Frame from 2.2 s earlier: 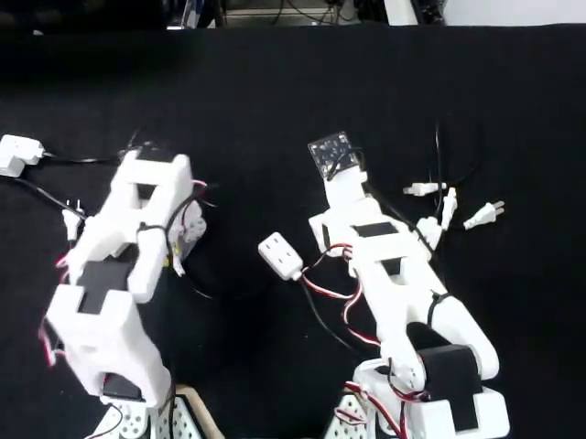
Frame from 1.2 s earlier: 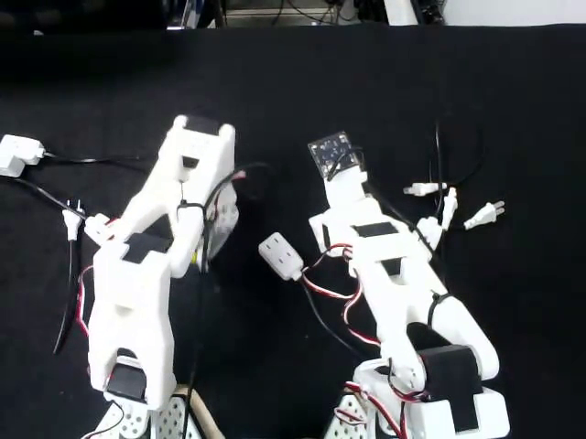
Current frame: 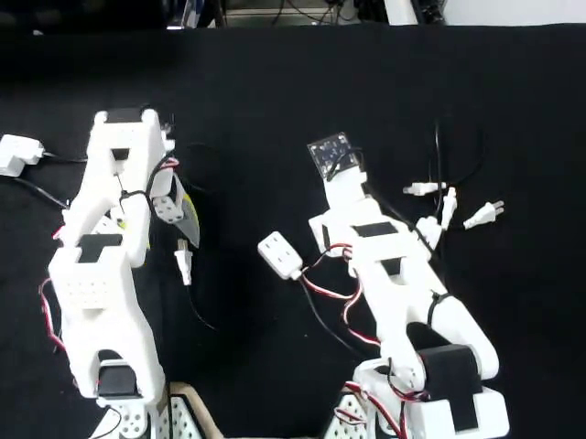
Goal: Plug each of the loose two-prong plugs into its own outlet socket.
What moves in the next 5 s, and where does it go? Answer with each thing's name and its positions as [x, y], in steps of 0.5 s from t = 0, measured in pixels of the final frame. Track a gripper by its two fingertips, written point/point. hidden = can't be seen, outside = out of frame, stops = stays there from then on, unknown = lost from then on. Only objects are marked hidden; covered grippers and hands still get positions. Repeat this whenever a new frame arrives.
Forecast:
white two-prong plug with black cord: [184, 263] [184, 263] [184, 263] [184, 263] [184, 263] [184, 263] [187, 263] [190, 243] [242, 235] hidden hidden
left gripper: [198, 248]/[149, 249] [225, 258]/[167, 258] [220, 286]/[174, 283] [204, 289]/[171, 287] [192, 282]/[174, 280] [194, 278]/[169, 277] [197, 277]/[176, 277] [195, 256]/[183, 255] [241, 236]/[242, 239] [284, 233]/[293, 241] [305, 235]/[312, 244]
right gripper: [339, 240]/[357, 233] [339, 240]/[357, 233] [339, 240]/[357, 233] [339, 240]/[357, 233] [339, 240]/[357, 233] [339, 240]/[357, 233] [339, 240]/[357, 233] [339, 240]/[357, 233] [351, 236]/[370, 230] [362, 236]/[381, 232] [366, 240]/[385, 238]

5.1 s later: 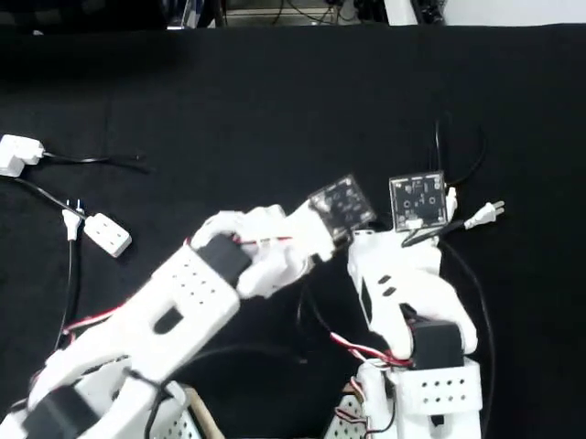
left gripper: [309, 235]/[316, 244] [304, 237]/[309, 249] [293, 233]/[298, 247] [282, 229]/[288, 246] [277, 227]/[283, 246] [278, 231]/[284, 250] [280, 235]/[287, 254] [279, 231]/[288, 251] [276, 229]/[283, 251] [280, 233]/[288, 250] [283, 234]/[294, 247]
right gripper: [367, 241]/[386, 239] [336, 230]/[353, 219] [317, 240]/[332, 228] [297, 250]/[311, 236] [287, 253]/[300, 239] [280, 249]/[294, 236] [280, 245]/[293, 232] [288, 243]/[303, 229] [281, 245]/[296, 230] [280, 246]/[295, 232] [300, 241]/[316, 228]

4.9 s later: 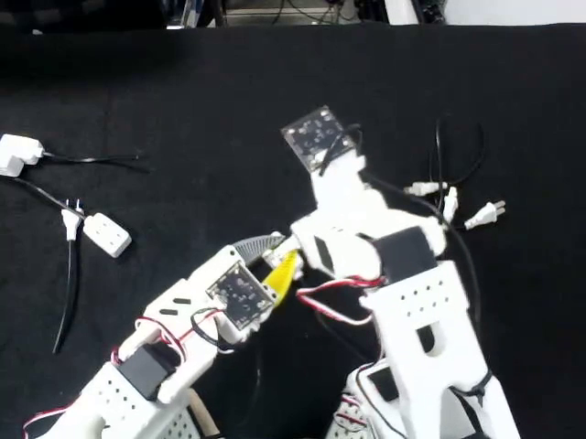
white two-prong plug with black cord: [285, 248] [277, 232] [277, 232] [278, 232] [278, 231] [276, 234] stops
left gripper: [285, 237]/[296, 250] [275, 223]/[286, 235] [275, 223]/[286, 235] [273, 223]/[284, 236] [273, 222]/[285, 233] [271, 226]/[283, 234] [270, 231]/[282, 236] [270, 234]/[283, 237] [272, 237]/[286, 239] [274, 240]/[289, 241] [270, 245]/[286, 243]
right gripper: [304, 241]/[320, 228] [285, 242]/[300, 229] [272, 245]/[288, 230] [286, 242]/[303, 229] [345, 230]/[363, 221] [360, 238]/[379, 232] [375, 246]/[394, 243] [381, 249]/[400, 247] stops

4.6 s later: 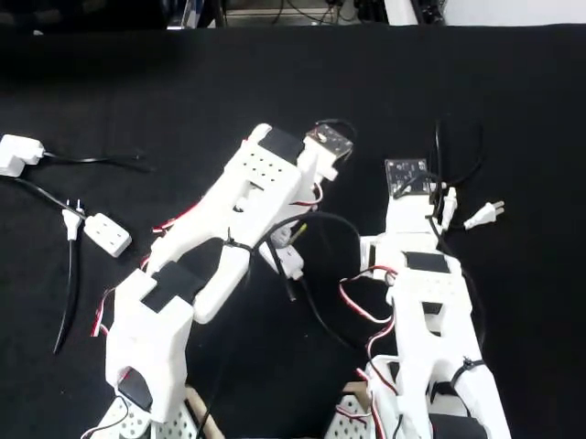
white two-prong plug with black cord: [280, 237] [276, 239] [271, 241] [273, 236] [277, 229] [274, 232] [273, 233] [278, 232] [275, 229] [270, 228] [285, 237]
left gripper: [275, 241]/[289, 241] [269, 246]/[285, 243] [263, 252]/[280, 245] [267, 246]/[282, 240] [272, 236]/[287, 233] [270, 239]/[285, 235] [269, 241]/[284, 236] [275, 239]/[290, 235] [270, 236]/[287, 231] [263, 235]/[281, 229] [280, 242]/[297, 238]

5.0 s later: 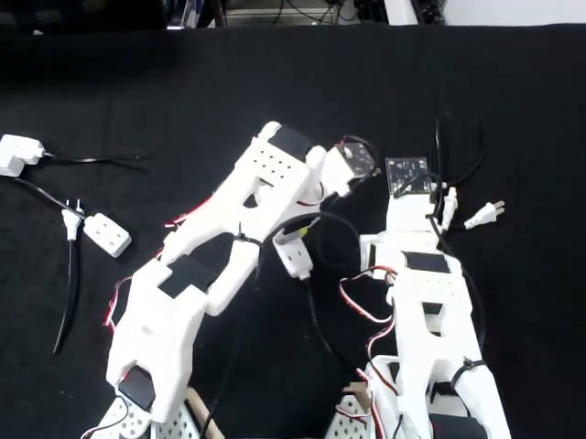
white two-prong plug with black cord: [285, 237] [285, 238] [285, 239] [285, 240] [285, 242] [286, 243] [286, 243] [283, 246] [279, 249] [275, 252] [271, 247]
left gripper: [280, 242]/[297, 238] [280, 240]/[298, 238] [280, 237]/[299, 238] [279, 235]/[300, 239] [274, 171]/[290, 173] [250, 128]/[255, 130] [156, 170]/[120, 182] [142, 201]/[98, 218] [149, 229]/[103, 251] [155, 257]/[108, 283] [156, 261]/[108, 288]
right gripper: [381, 249]/[400, 247] [381, 249]/[400, 247] [381, 249]/[400, 247] [381, 249]/[400, 247] [381, 249]/[400, 247] [372, 250]/[392, 247] [326, 256]/[354, 245] [306, 260]/[336, 247] [292, 264]/[322, 250] [278, 268]/[309, 253] [273, 265]/[301, 251]

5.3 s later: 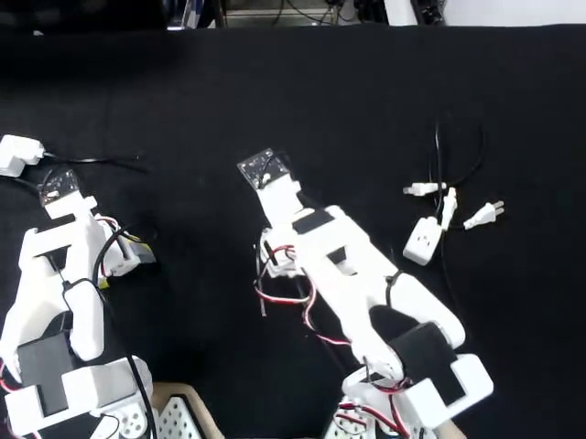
white two-prong plug with black cord: [268, 242] [247, 187] [229, 118] [242, 93] hidden hidden hidden [257, 98] stops
white outlet socket with black cord: [280, 254] [258, 207] [239, 135] [251, 110] hidden hidden hidden [262, 113] stops
right gripper: [271, 262]/[296, 249] [248, 214]/[272, 201] [229, 141]/[254, 130] [241, 116]/[266, 106] [246, 120]/[278, 109] [310, 124]/[342, 119] [384, 129]/[415, 129] [442, 146]/[472, 152] [460, 198]/[486, 209] [414, 206]/[444, 210] [400, 215]/[430, 220]

